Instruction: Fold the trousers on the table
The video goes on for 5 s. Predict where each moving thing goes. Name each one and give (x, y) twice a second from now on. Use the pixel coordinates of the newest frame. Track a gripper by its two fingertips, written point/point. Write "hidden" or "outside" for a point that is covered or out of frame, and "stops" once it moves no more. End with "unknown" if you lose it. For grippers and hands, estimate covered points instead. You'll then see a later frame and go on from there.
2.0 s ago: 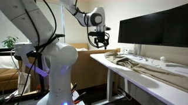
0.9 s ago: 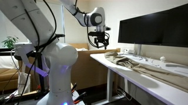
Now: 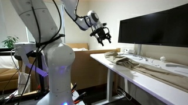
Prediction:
gripper: (110, 43)/(104, 46) (109, 44)/(104, 47) (109, 46)/(104, 49) (109, 47)/(105, 49) (111, 47)/(108, 50) (113, 48)/(109, 51) (112, 51)/(109, 53) (113, 52)/(110, 55) (114, 53)/(111, 55) (113, 55)/(112, 56) (111, 54)/(110, 54)

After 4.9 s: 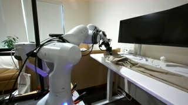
khaki trousers: (150, 71) (147, 69) (144, 67) (141, 64) (140, 62) (141, 59) (143, 57) (145, 55) (147, 53) (152, 51) (159, 52)
gripper: (111, 55)/(111, 55) (110, 51)/(109, 51) (109, 45)/(108, 45) (109, 39)/(109, 40) (115, 32)/(115, 33) (122, 25)/(121, 26) (128, 22)/(127, 22) (133, 20)/(132, 20) (141, 14)/(140, 14) (152, 11)/(151, 11) (164, 16)/(163, 15)

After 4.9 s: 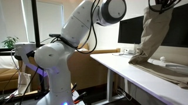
khaki trousers: (157, 50) (163, 56) (167, 61) (168, 65) (168, 67) (169, 68) (169, 69) (168, 69) (168, 70) (166, 71) (165, 72)
gripper: (161, 14)/(160, 13) (170, 24)/(169, 23) (176, 35)/(175, 34) (182, 45)/(181, 44) (186, 50)/(184, 49) outside outside outside/(186, 50) outside/(186, 53) outside outside

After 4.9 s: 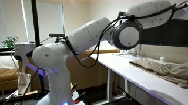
gripper: outside outside outside outside outside outside/(157, 3) outside/(135, 7) (131, 3)/(125, 10) (123, 11)/(119, 17) (120, 16)/(116, 21) (119, 18)/(116, 22)

